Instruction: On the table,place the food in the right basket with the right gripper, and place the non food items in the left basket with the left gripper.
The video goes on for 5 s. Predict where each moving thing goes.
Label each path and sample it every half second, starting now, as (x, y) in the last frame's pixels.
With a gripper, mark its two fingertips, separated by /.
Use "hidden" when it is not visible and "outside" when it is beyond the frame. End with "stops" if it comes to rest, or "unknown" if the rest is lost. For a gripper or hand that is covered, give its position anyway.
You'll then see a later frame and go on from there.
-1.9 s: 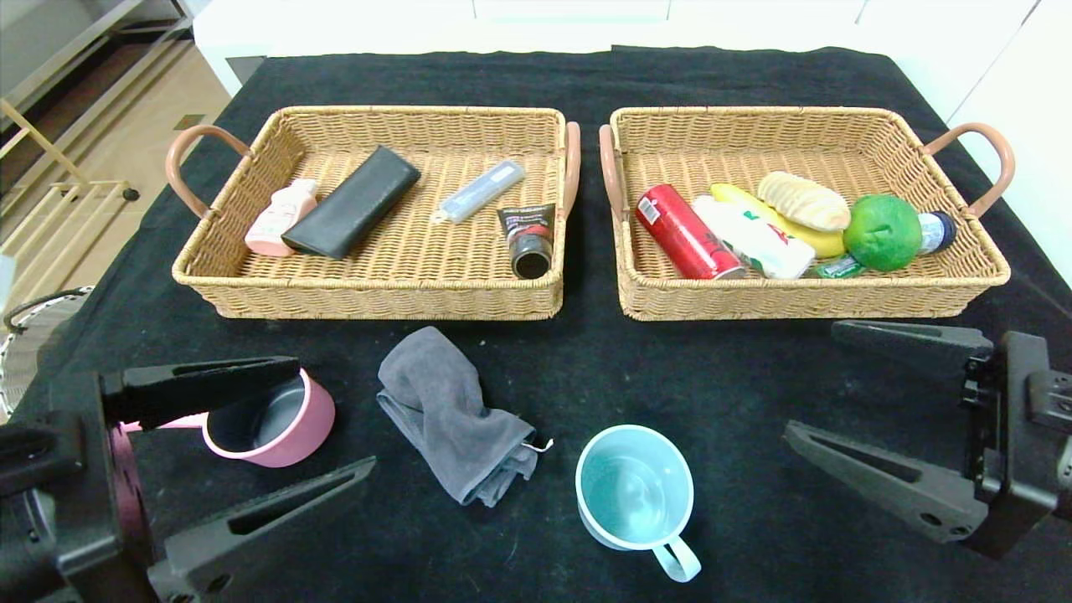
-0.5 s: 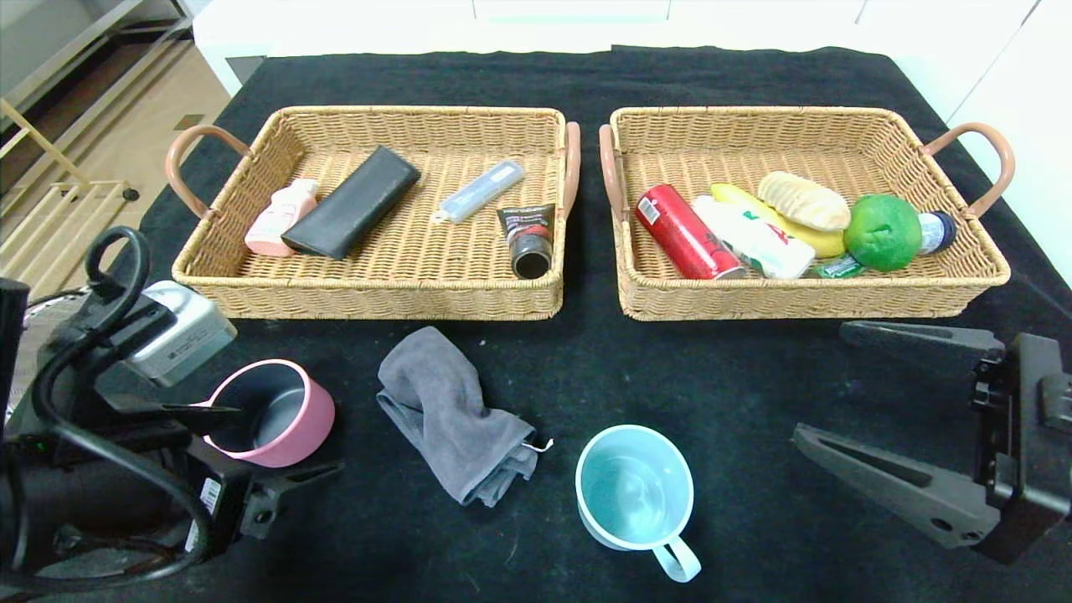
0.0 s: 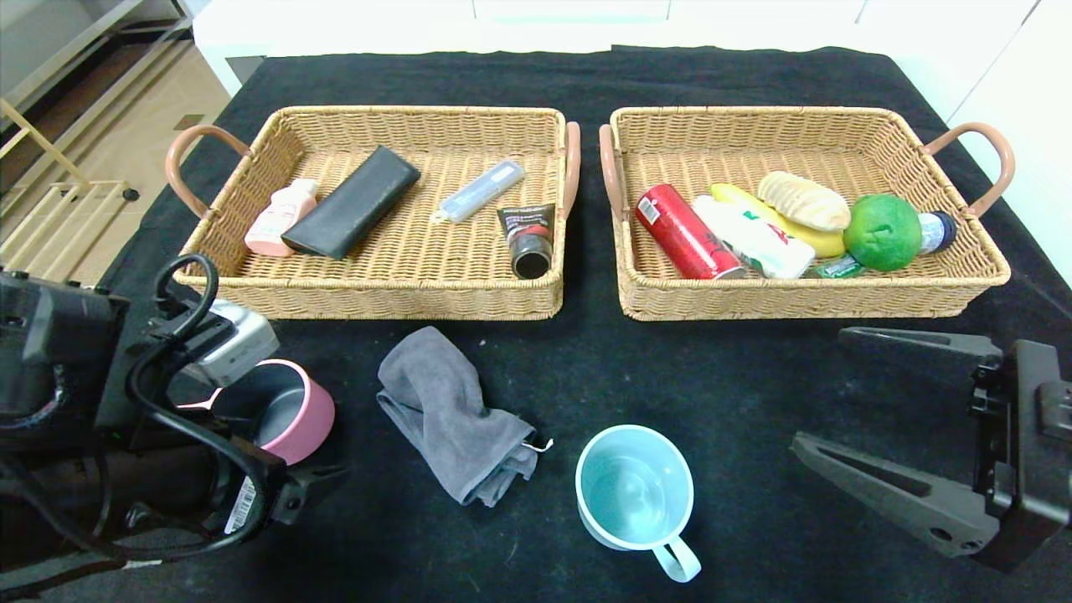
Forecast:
pink cup with long handle: (263, 414) (263, 414) (262, 414) (258, 415) (254, 418) (250, 422) (244, 417) (216, 367) (211, 272) (287, 205) (362, 195)
left gripper: (258, 422)/(350, 469) (256, 428)/(349, 469) (258, 431)/(345, 469) (265, 434)/(330, 464) (275, 436)/(306, 450) (281, 437)/(305, 449) (277, 430)/(301, 441) (257, 370)/(286, 377) (254, 276)/(286, 281) (327, 209)/(354, 219) (398, 203)/(423, 213)
right gripper: (839, 333)/(792, 441) (833, 336)/(786, 444) (827, 341)/(780, 449) (824, 345)/(777, 454) (822, 345)/(775, 454) (821, 347)/(774, 456) (819, 349)/(772, 457) (818, 350)/(772, 459) (820, 348)/(773, 459) (824, 344)/(777, 456) (828, 340)/(782, 453)

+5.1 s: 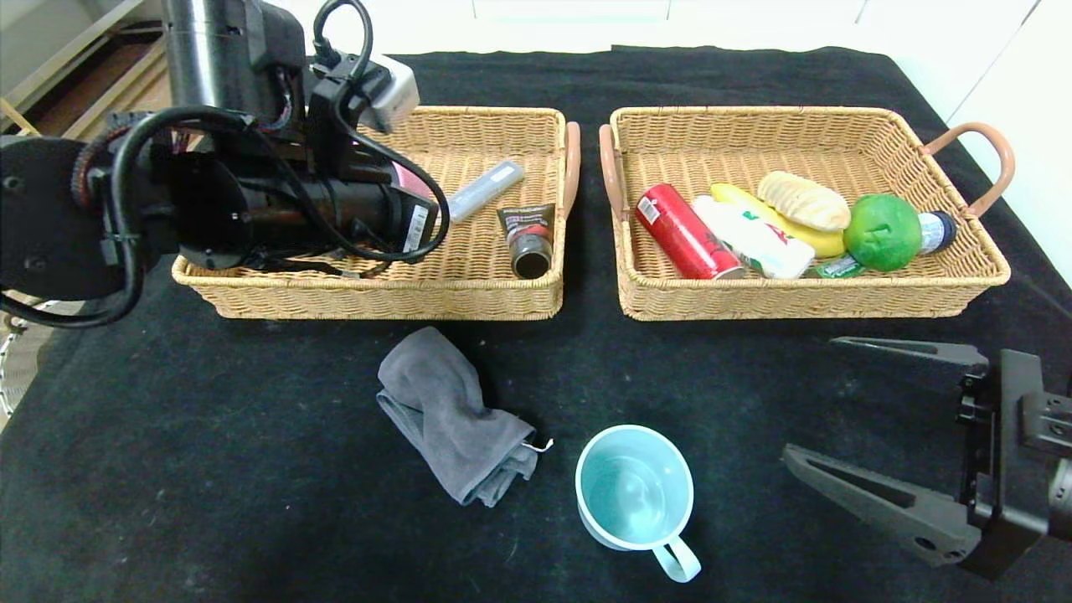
pink cup with long handle: (372, 194) (399, 214) (427, 240) stops
left gripper: (407, 203)/(432, 213) (415, 201)/(453, 222) (409, 194)/(467, 235) (389, 174)/(457, 218) (389, 227)/(475, 270) (392, 294)/(481, 324) (400, 359)/(489, 373) (409, 402)/(503, 394) (415, 419)/(501, 404) (434, 420)/(483, 412) (444, 421)/(473, 416)
right gripper: (829, 340)/(782, 452) (829, 340)/(782, 452) (829, 340)/(782, 452) (829, 342)/(782, 456) (829, 346)/(781, 458) (826, 350)/(780, 466) (820, 357)/(775, 476) (816, 361)/(770, 480) (814, 363)/(767, 482) (811, 366)/(766, 485) (808, 371)/(762, 490)

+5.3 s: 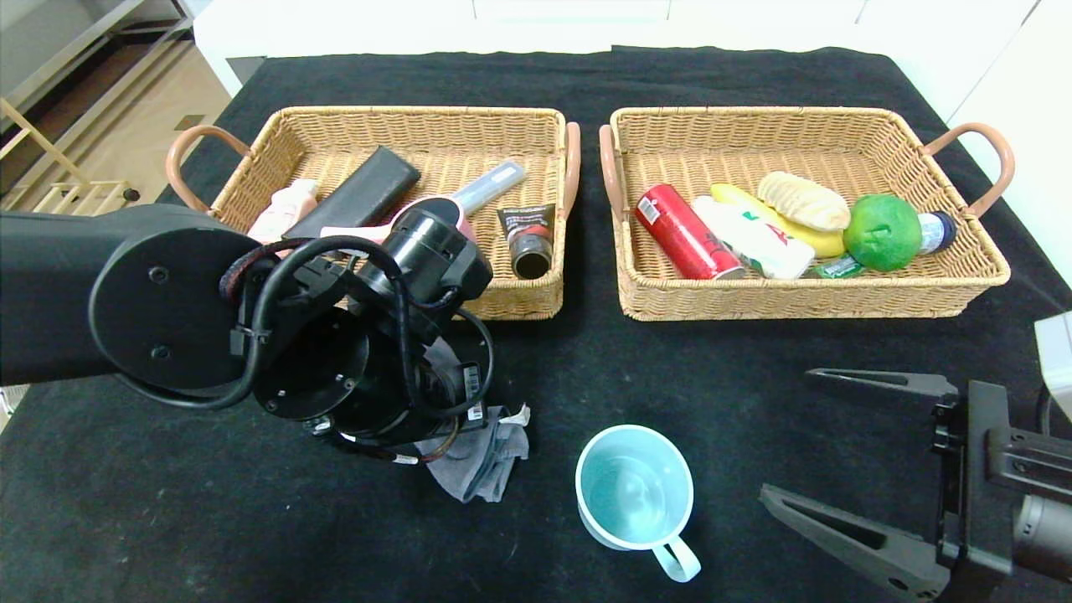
gray cloth: (459, 422) (455, 420) (417, 387) (366, 251) (332, 163) (331, 148) (337, 176) (360, 214) stops
left gripper: (449, 422)/(469, 417) (445, 419)/(465, 414) (407, 372)/(427, 373) (354, 234)/(373, 241) (327, 149)/(347, 160) (334, 141)/(354, 152) (337, 142)/(375, 169) (326, 128)/(392, 167) (365, 161)/(437, 206) (426, 256)/(505, 300) (486, 351)/(574, 394)
right gripper: (806, 373)/(760, 492) (804, 376)/(759, 495) (801, 380)/(755, 506) (800, 381)/(754, 506) (799, 382)/(754, 507) (799, 383)/(754, 508) (799, 384)/(754, 509) (799, 383)/(754, 509) (807, 377)/(762, 504) (830, 356)/(782, 481) (853, 334)/(801, 457)

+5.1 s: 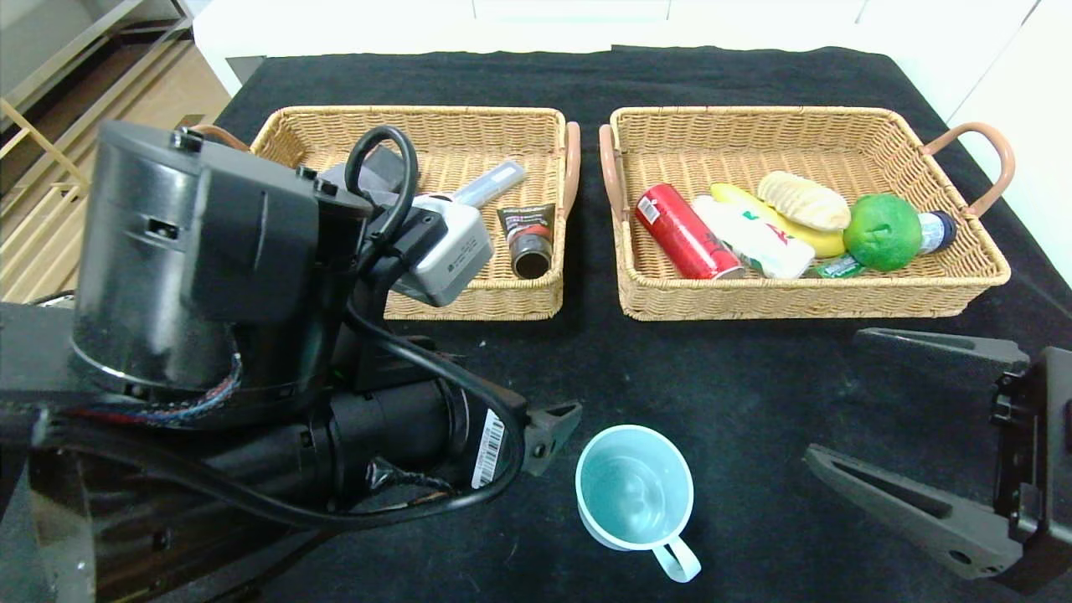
light blue mug: (637, 494) (637, 494) (637, 494) (637, 494) (636, 494) (631, 495) (615, 482) (590, 431) (558, 371) (494, 259) (479, 175)
left gripper: (494, 363)/(583, 407) (520, 405)/(606, 442) (546, 447)/(630, 478) (557, 461)/(642, 486) (566, 463)/(637, 480) (575, 455)/(612, 457) (573, 439)/(594, 441) (547, 402)/(568, 407) (513, 353)/(535, 360) (447, 233)/(471, 239) (442, 157)/(465, 164)
right gripper: (856, 332)/(804, 454) (866, 328)/(817, 452) (876, 324)/(829, 451) (877, 325)/(830, 455) (876, 327)/(829, 457) (873, 329)/(826, 458) (871, 331)/(824, 461) (872, 331)/(825, 461) (872, 331)/(824, 462) (864, 337)/(816, 468) (865, 336)/(816, 465)

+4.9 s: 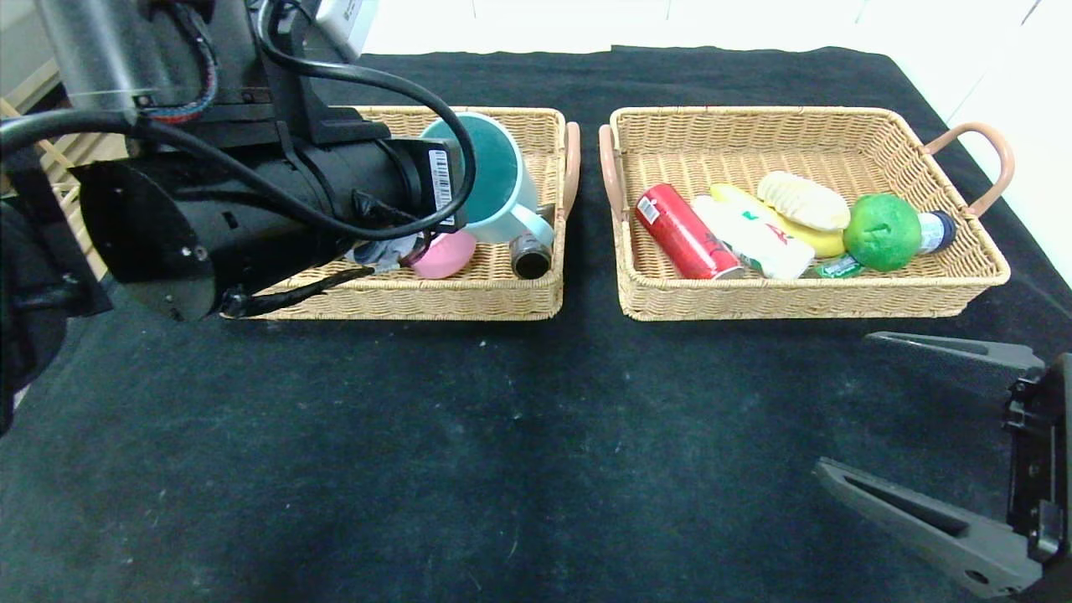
left gripper: (440, 159)/(464, 166) (450, 148)/(474, 154) (467, 152)/(496, 161) (439, 146)/(513, 172) (436, 143)/(513, 171) (423, 156)/(508, 189) (381, 199)/(484, 237) (296, 275)/(418, 310) (195, 318)/(330, 347) (55, 354)/(198, 382) (0, 404)/(56, 432)
right gripper: (864, 337)/(816, 466) (868, 333)/(819, 462) (869, 332)/(821, 460) (869, 332)/(821, 459) (869, 332)/(821, 460) (869, 333)/(821, 462) (867, 335)/(819, 465) (863, 337)/(814, 462) (909, 332)/(852, 436) (1024, 355)/(964, 455) outside

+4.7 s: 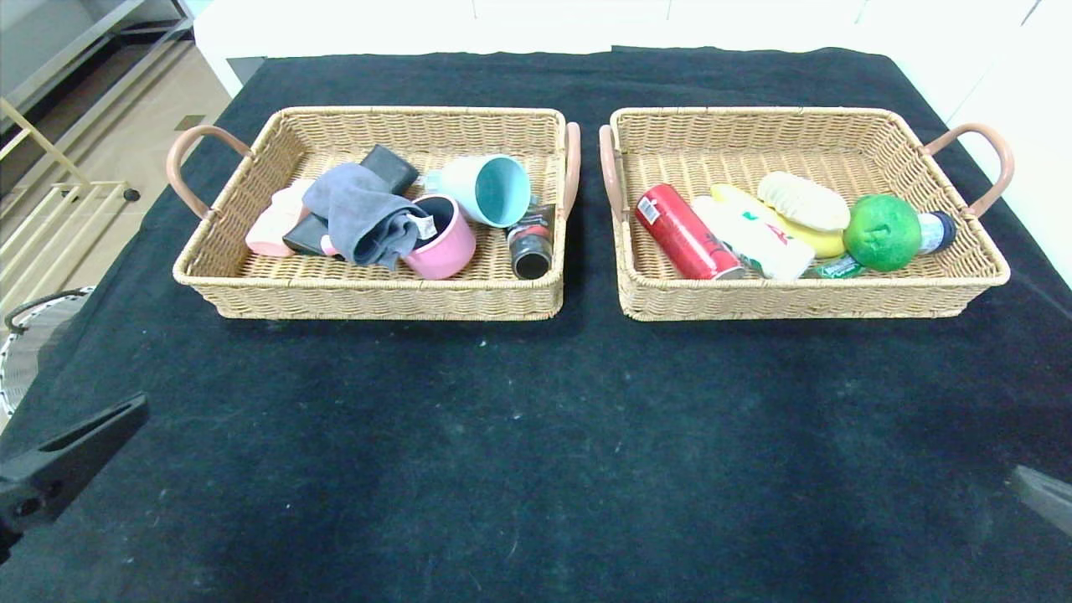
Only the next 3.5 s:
left gripper: (0, 368)/(146, 399) (0, 419)/(20, 446) outside outside outside outside outside outside

